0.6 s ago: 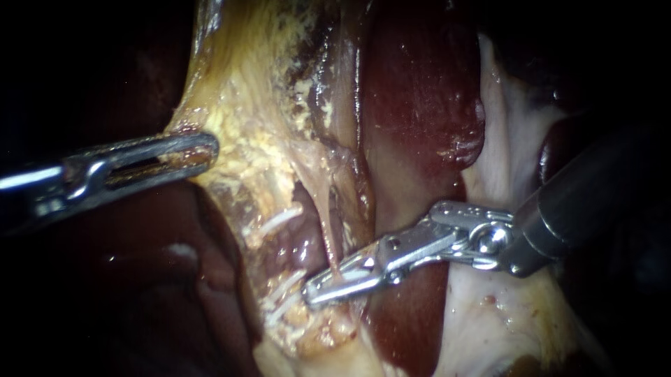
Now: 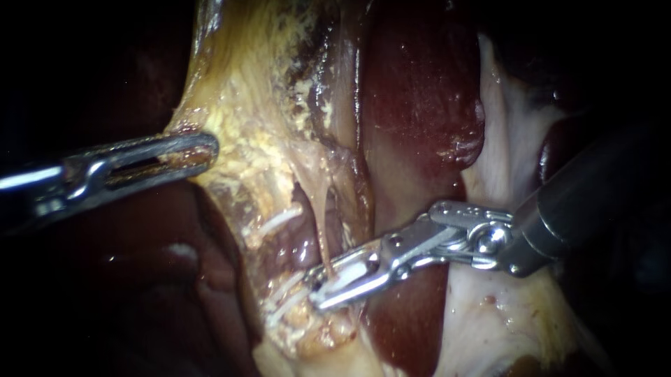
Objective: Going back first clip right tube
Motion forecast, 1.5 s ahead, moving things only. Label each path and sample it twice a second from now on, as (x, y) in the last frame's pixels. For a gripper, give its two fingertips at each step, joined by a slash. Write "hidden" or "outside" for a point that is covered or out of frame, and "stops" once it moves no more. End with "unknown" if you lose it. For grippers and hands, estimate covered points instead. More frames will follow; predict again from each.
right gripper: (308, 278)/(316, 303) (313, 247)/(326, 297) (358, 224)/(368, 289) (414, 179)/(421, 248)

